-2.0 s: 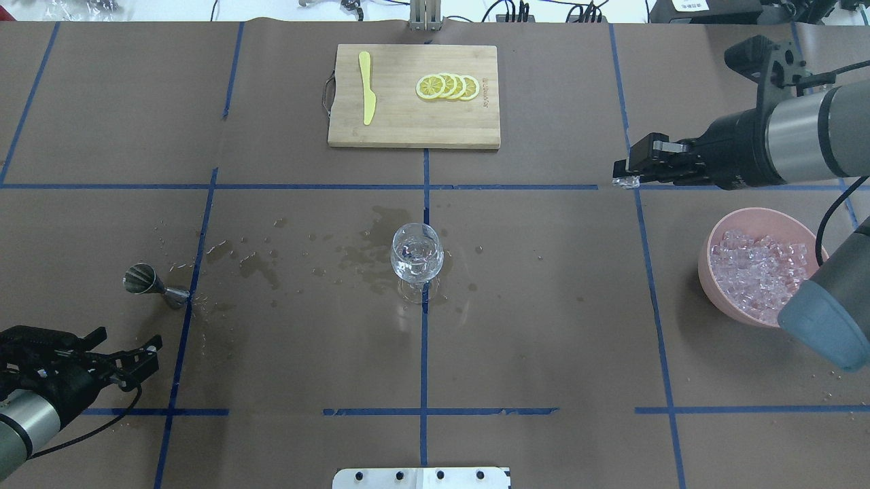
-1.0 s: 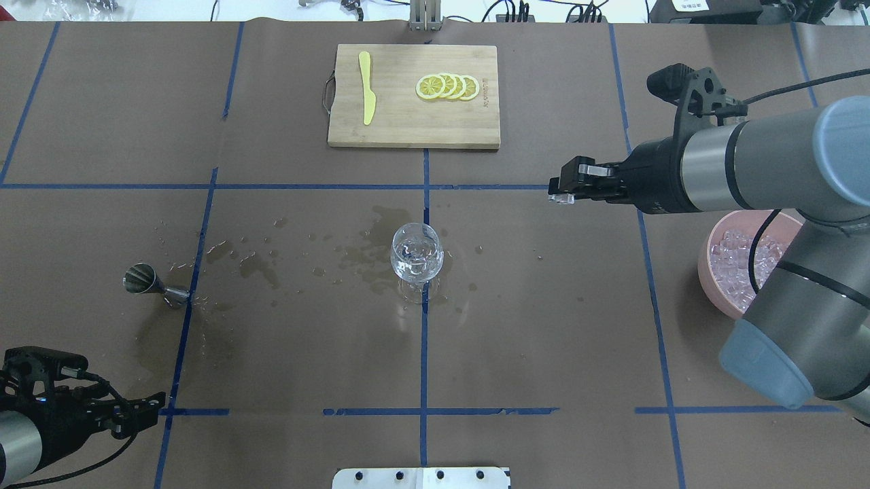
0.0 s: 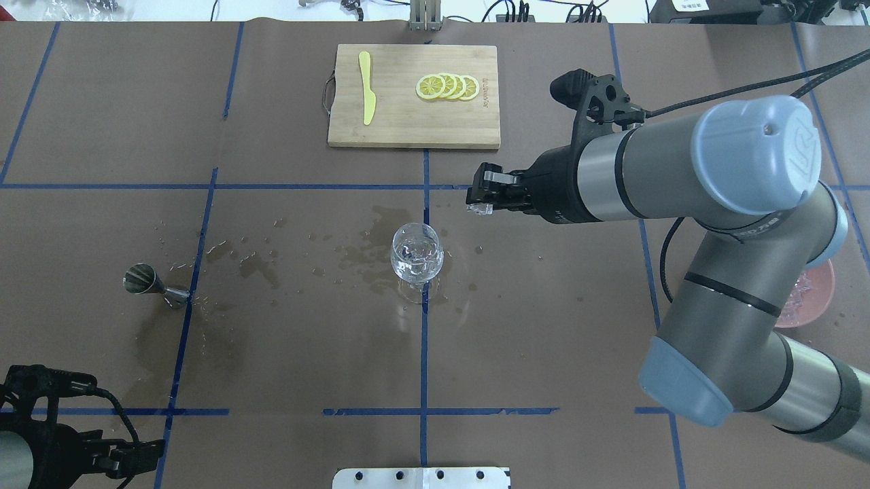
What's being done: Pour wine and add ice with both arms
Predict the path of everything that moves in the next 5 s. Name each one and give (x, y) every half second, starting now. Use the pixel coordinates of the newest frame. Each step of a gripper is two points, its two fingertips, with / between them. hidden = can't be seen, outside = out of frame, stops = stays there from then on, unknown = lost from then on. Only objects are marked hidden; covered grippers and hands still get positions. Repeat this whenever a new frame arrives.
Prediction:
clear ice cube: (480, 208) (446, 230) (427, 238) (419, 239) (411, 236) (414, 244) (416, 253) stops
robot's left gripper: (103, 438)/(162, 447) (97, 431)/(156, 440) (84, 409)/(143, 419) (70, 392)/(131, 404) (68, 387)/(129, 399) (67, 391)/(128, 403) (53, 337)/(115, 354) (14, 265)/(74, 289) outside/(40, 209) outside/(16, 166) outside
robot's right gripper: (471, 194)/(487, 198) (439, 217)/(455, 221) (422, 227)/(438, 230) (416, 228)/(432, 231) (411, 227)/(428, 230) (405, 223)/(438, 230) (397, 216)/(456, 229) (414, 199)/(475, 214) (473, 166)/(532, 183) (551, 140)/(608, 149) (633, 127)/(691, 123)

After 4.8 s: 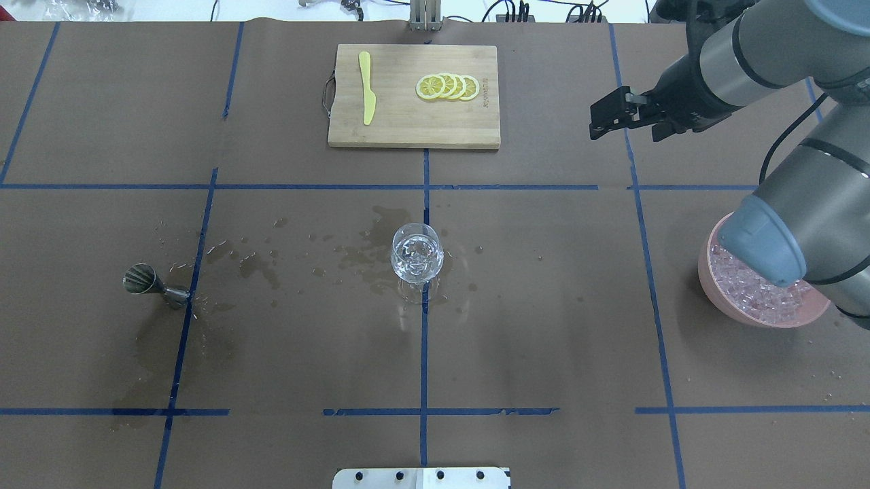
robot's right gripper: (595, 130)/(653, 132) (700, 127)/(756, 115) (824, 140)/outside outside outside outside outside stops

